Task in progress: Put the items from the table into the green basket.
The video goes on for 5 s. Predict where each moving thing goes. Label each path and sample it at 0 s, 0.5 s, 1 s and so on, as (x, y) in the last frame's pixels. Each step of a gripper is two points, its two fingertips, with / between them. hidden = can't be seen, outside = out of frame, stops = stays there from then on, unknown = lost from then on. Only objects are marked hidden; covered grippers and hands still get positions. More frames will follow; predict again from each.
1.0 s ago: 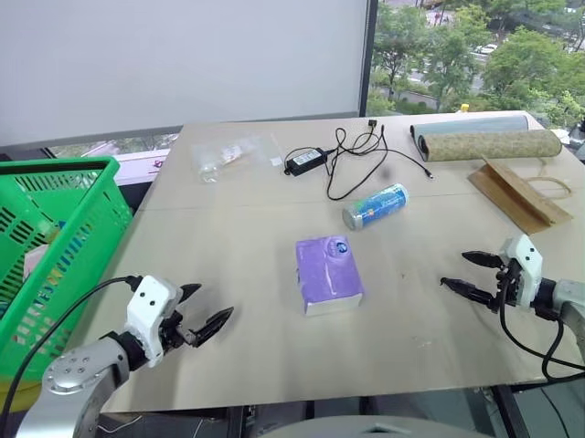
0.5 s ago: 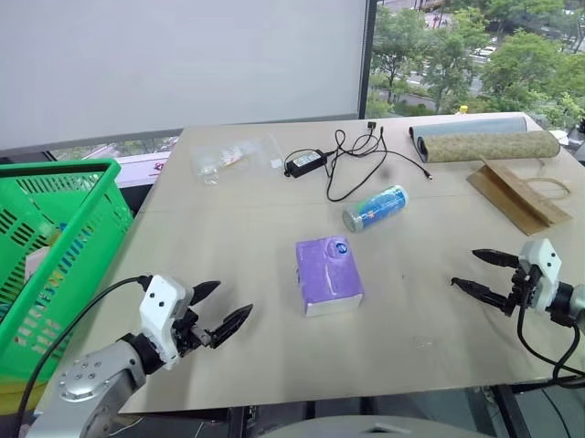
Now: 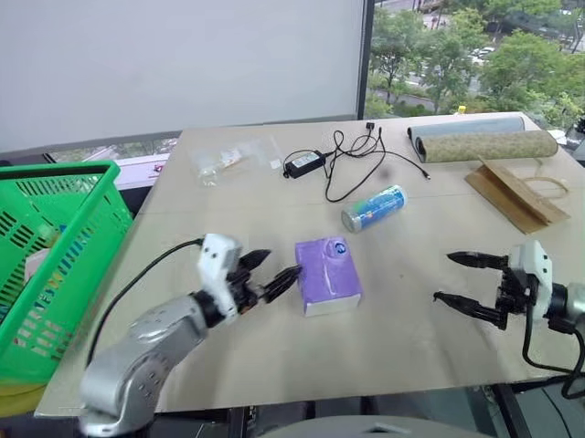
purple tissue pack: (328, 276) (326, 276) (206, 190) (102, 180) (68, 206) (35, 232) (48, 224) (52, 225) (59, 222) (67, 217) (76, 213)
blue-labelled plastic bag roll: (375, 207) (367, 208) (365, 208) (365, 208) (365, 208) (365, 208) (367, 203) (364, 202) (370, 206) (377, 211) (385, 216)
left gripper: (271, 251)/(302, 266) (309, 276)/(324, 279) (204, 230)/(201, 199) (150, 217)/(147, 195) (184, 226)/(193, 234) (218, 235)/(239, 272) (237, 245)/(259, 287) (241, 248)/(264, 289) (243, 252)/(266, 293) (245, 254)/(267, 295) (246, 256)/(268, 297)
right gripper: (446, 255)/(434, 295) (427, 245)/(415, 292) (385, 217)/(375, 265) (363, 192)/(353, 236) (373, 189)/(368, 229) (384, 186)/(383, 223) (374, 185)/(374, 224) (367, 187)/(371, 220) (367, 192)/(369, 224) (367, 199)/(366, 230) (367, 205)/(364, 235)

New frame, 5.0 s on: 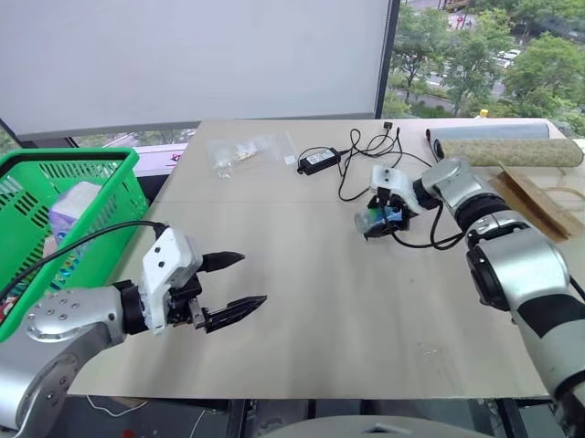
purple tissue pack: (76, 213) (69, 216) (72, 214) (88, 207) (92, 204) (77, 211) (70, 213) (58, 219) (63, 215) (72, 208) (58, 219)
blue-labelled plastic bag roll: (385, 216) (386, 216) (383, 210) (390, 214) (386, 216) (336, 186) (314, 214) (307, 212) (13, 193) (29, 240) (13, 276)
left gripper: (246, 256)/(268, 297) (256, 250)/(278, 293) (263, 252)/(285, 293) (264, 251)/(289, 290) (261, 242)/(287, 281) (278, 214)/(306, 251) (296, 173)/(329, 210) (296, 185)/(325, 200) (7, 175)/(20, 161) (2, 203)/(35, 185) (210, 224)/(246, 241)
right gripper: (367, 205)/(364, 235) (377, 199)/(381, 230) (389, 191)/(397, 219) (389, 197)/(398, 226) (385, 200)/(392, 226) (336, 183)/(336, 207) (317, 209)/(311, 240) (311, 206)/(305, 257) (327, 175)/(325, 224) (326, 164)/(318, 214) (406, 214)/(385, 243)

